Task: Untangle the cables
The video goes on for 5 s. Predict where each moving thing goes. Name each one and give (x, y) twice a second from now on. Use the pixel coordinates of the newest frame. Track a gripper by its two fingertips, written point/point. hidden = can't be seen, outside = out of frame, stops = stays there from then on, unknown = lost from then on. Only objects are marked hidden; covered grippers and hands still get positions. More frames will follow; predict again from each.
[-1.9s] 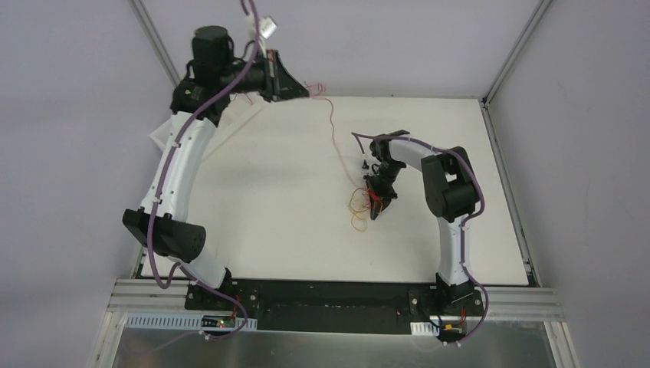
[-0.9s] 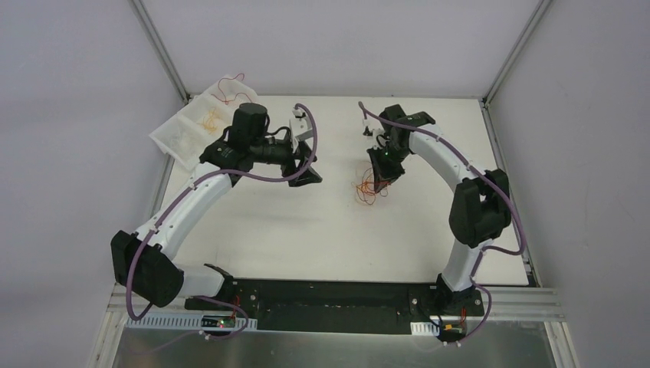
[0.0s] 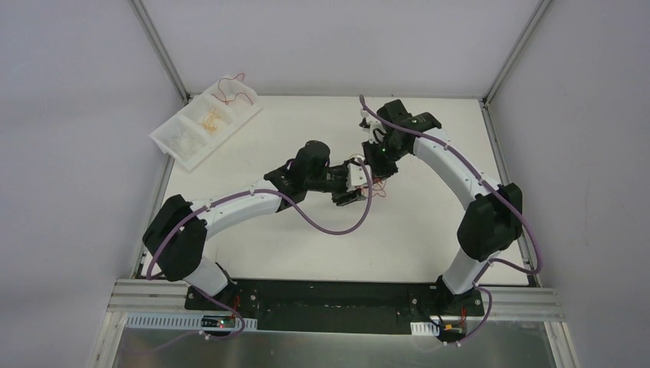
red cable: (372, 183) (368, 192) (366, 198) (367, 207) (362, 154) (365, 157) (335, 102) (311, 82) (292, 72) (246, 57) (167, 30)
orange cable: (367, 183) (367, 191) (366, 198) (365, 218) (355, 163) (360, 180) (361, 169) (353, 144) (360, 154) (379, 176) (392, 210)
robot's left gripper: (365, 181)/(366, 197) (364, 179)/(364, 198) (367, 193)/(367, 194) (365, 188)/(365, 189) (366, 134)/(366, 134) (373, 91)/(373, 92) (317, 8)/(317, 9) outside outside outside outside
robot's right gripper: (364, 186)/(364, 186) (368, 194)/(368, 194) (368, 194)/(368, 194) (377, 158)/(394, 163) (366, 168)/(384, 149) (345, 160)/(351, 154) (366, 201)/(372, 193) (388, 206)/(388, 206) (419, 214)/(419, 214) (440, 216)/(440, 216) (443, 219)/(444, 219)

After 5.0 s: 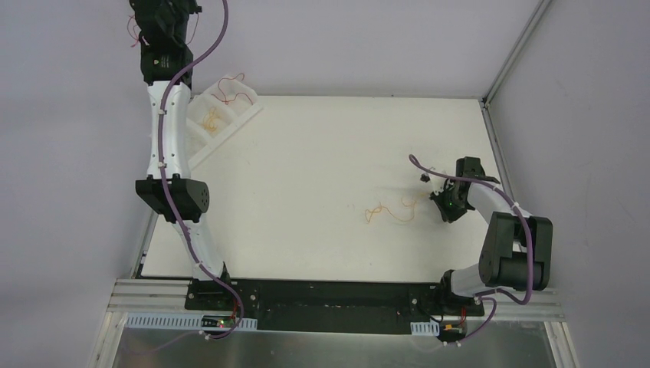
red cable: (162, 28) (241, 49) (230, 73) (230, 83) (233, 94) stops
orange cable: (392, 210) (390, 207) (391, 203) (391, 201) (391, 201) (390, 200) (383, 178) (370, 180) (359, 190) (356, 186) (363, 170)
robot's left gripper: outside outside (219, 10)/(220, 10) (207, 22)/(208, 22) (219, 52)/(220, 52) (223, 78)/(237, 79) (195, 49)/(226, 54) (296, 115)/(308, 123) (350, 160)/(353, 183) (363, 170)/(366, 194) (356, 172)/(356, 173)
robot's right gripper: (444, 219)/(444, 219) (438, 216)/(438, 216) (431, 212)/(431, 212) (429, 209)/(429, 209) (428, 213)/(428, 213) (426, 209)/(426, 209) (395, 174)/(396, 174) (372, 176)/(372, 176) (364, 179)/(364, 179) (360, 180)/(360, 180) (368, 173)/(368, 173)

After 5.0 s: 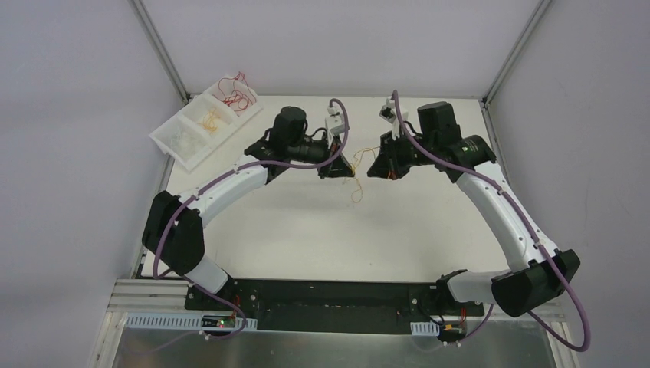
orange cable: (363, 170) (358, 155) (323, 145) (277, 130) (251, 142) (271, 160) (291, 172) (300, 175) (300, 175) (300, 175) (296, 168)
robot's left gripper: (355, 172)/(355, 172) (344, 128)/(344, 129) (300, 119)/(300, 119) (242, 104)/(242, 104) (249, 105)/(249, 105) (266, 126)/(267, 126) (278, 153)/(297, 157) (274, 157)/(297, 163) (289, 173)/(305, 180) (298, 173)/(305, 178) (296, 168)/(297, 169)
robot's right gripper: (368, 173)/(368, 173) (369, 196)/(371, 195) (359, 182)/(376, 173) (361, 166)/(376, 155) (357, 154)/(374, 146) (360, 163)/(377, 155) (363, 176)/(381, 169) (369, 186)/(387, 177) stops

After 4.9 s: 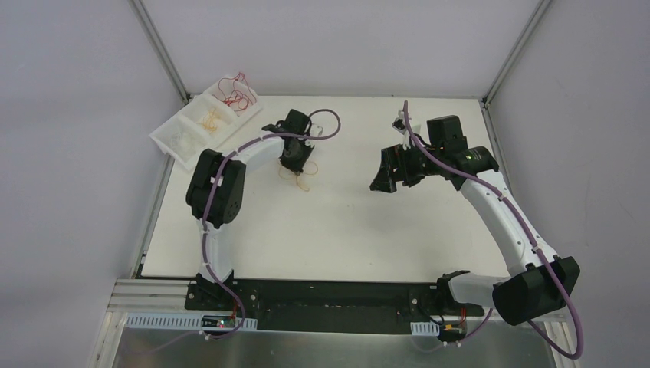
orange cable: (299, 174) (275, 127) (276, 130) (253, 117) (235, 110) (222, 114) (217, 120) stops
robot's left gripper: (299, 172)/(299, 172) (266, 117)/(267, 117) (266, 117)/(267, 117) (244, 80)/(245, 80) (217, 70)/(217, 70) (192, 77)/(193, 78) (197, 100)/(198, 100) (198, 112)/(203, 119) (180, 84)/(200, 94) (219, 115)/(233, 119) (228, 125)/(240, 129)

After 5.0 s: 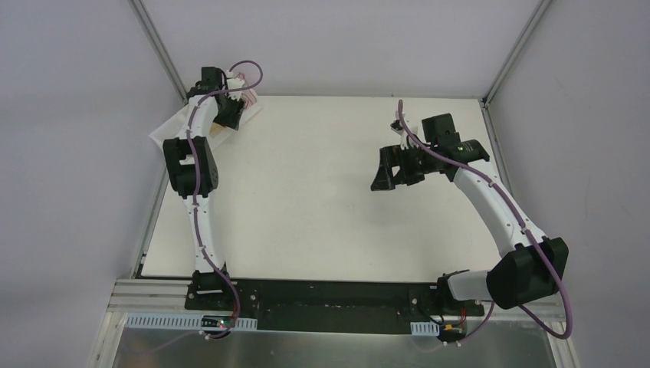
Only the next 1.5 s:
robot's left gripper: (227, 124)/(238, 128) (220, 120)/(220, 120) (213, 117)/(226, 121) (206, 100)/(236, 107)
robot's right gripper: (372, 188)/(392, 182) (372, 187)/(392, 182) (373, 187)/(393, 182) (394, 167)/(417, 168)

